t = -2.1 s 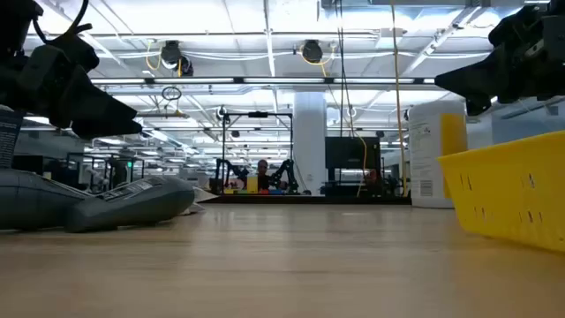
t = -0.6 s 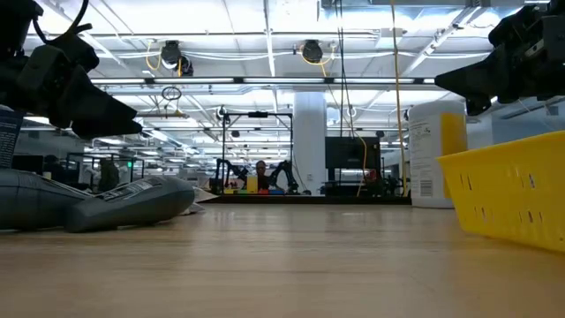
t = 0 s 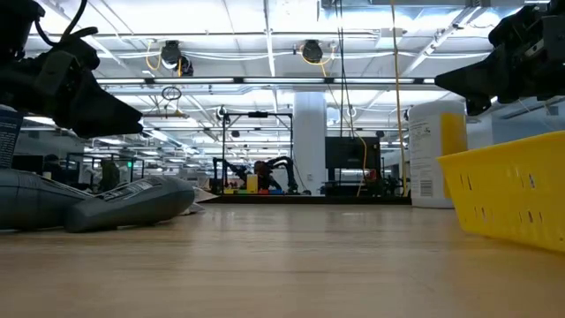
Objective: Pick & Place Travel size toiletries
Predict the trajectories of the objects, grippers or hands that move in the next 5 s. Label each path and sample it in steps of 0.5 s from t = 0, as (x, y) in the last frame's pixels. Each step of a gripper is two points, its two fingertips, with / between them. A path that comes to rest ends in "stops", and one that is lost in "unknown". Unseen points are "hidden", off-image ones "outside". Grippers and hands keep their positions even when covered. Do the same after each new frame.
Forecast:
dark blue deodorant stick: (4, 143) (4, 143) (4, 143) (4, 143) (4, 143) (4, 143) (4, 143) (4, 144) (8, 144) (46, 128) (191, 60)
robot's left gripper: (147, 127)/(144, 115) (148, 123)/(145, 111) (150, 115)/(150, 94) (146, 99)/(134, 65) (90, 123)/(87, 87) (32, 127)/(31, 98) outside outside outside (40, 118)/(40, 118) (181, 35)/(181, 35)

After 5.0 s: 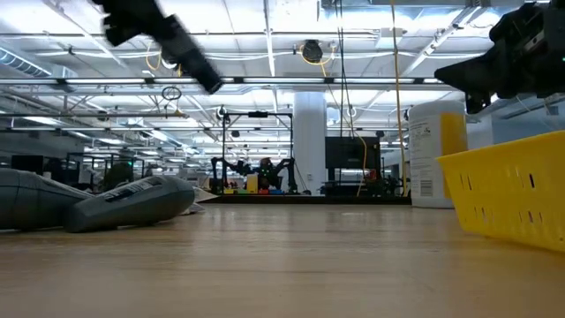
dark blue deodorant stick: (191, 60) (232, 55) (272, 50) (313, 45) (323, 29) (332, 13) (331, 16) (330, 18) (348, 19) (442, 18) (543, 19)
robot's left gripper: (181, 35)/(181, 35) (266, 24)/(266, 24) (298, 37)/(298, 37) (298, 35)/(298, 35) (299, 33)/(299, 33) (306, 3)/(306, 2) (307, 5)/(307, 4) (306, 6)/(306, 6) (304, 12)/(305, 5) (284, 3)/outside (280, 12)/outside
robot's right gripper: (436, 89)/(436, 89) (432, 57)/(431, 58) (393, 37)/(393, 38) (367, 38)/(356, 51) (360, 37)/(349, 54) (355, 33)/(346, 51) (349, 28)/(341, 44) (347, 33)/(343, 41) (360, 31)/(354, 40) (479, 2)/(455, 23) outside

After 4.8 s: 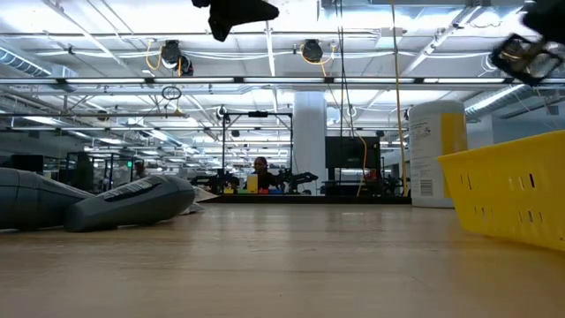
robot's left gripper: (280, 11)/outside (280, 12)/outside (280, 12)/outside (280, 12)/outside (280, 11)/outside (280, 11)/outside (280, 11)/outside (273, 28)/(273, 2) (233, 80)/(233, 61) (125, 121)/(121, 102) (22, 117)/(11, 92)
robot's right gripper: outside outside outside outside outside outside outside outside (400, 50)/(393, 67) (368, 95)/(365, 104) (358, 90)/(355, 99)

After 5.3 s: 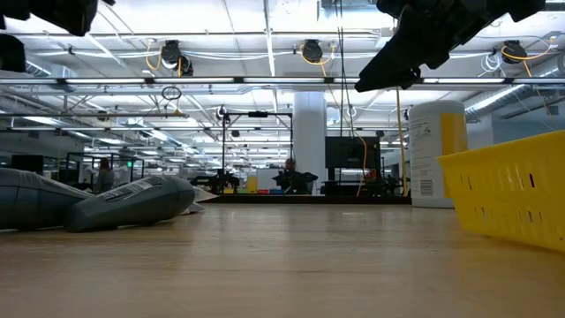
dark grey toiletry container: hidden hidden hidden hidden hidden (67, 26) (211, 36) (292, 20) (303, 19) stops
robot's left gripper: outside outside outside outside outside (52, 39)/(52, 39) (204, 22)/(204, 22) outside outside stops
robot's right gripper: (358, 90)/(355, 99) (357, 89)/(354, 98) (357, 89)/(354, 98) (357, 89)/(354, 98) (357, 89)/(354, 98) (357, 89)/(354, 98) (348, 74)/(345, 84) (339, 54)/(336, 65) (330, 50)/(329, 59) (331, 48)/(329, 55) (329, 44)/(327, 51)

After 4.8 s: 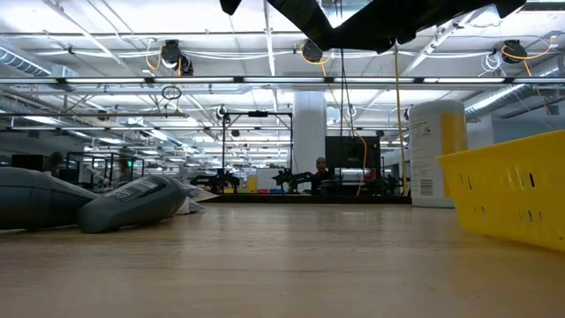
dark grey toiletry container: (304, 15) (307, 23) (315, 15) (320, 12) (321, 13) (320, 13) hidden hidden hidden hidden hidden
robot's left gripper: outside outside outside outside outside outside outside outside outside outside (296, 1)/outside
robot's right gripper: (329, 43)/(327, 50) (329, 44)/(328, 53) (334, 37)/(327, 51) (333, 39)/(327, 51) (334, 47)/(330, 53) (336, 47)/(332, 53) (380, 43)/(370, 56) outside outside outside outside

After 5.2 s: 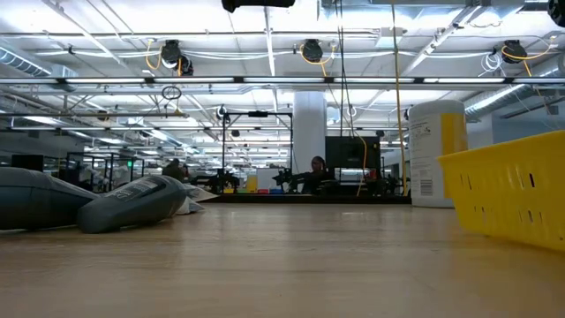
robot's left gripper: (296, 1)/outside (296, 1)/outside (296, 1)/outside (263, 51)/(267, 35) (196, 102)/(207, 100) (133, 138)/(147, 148) (117, 168)/(131, 178) (113, 189)/(126, 198) (104, 198)/(118, 208) (103, 199)/(116, 208) (108, 204)/(109, 205)
robot's right gripper: outside outside outside outside/(538, 80) (408, 93)/(402, 107) (396, 88)/(391, 101) stops

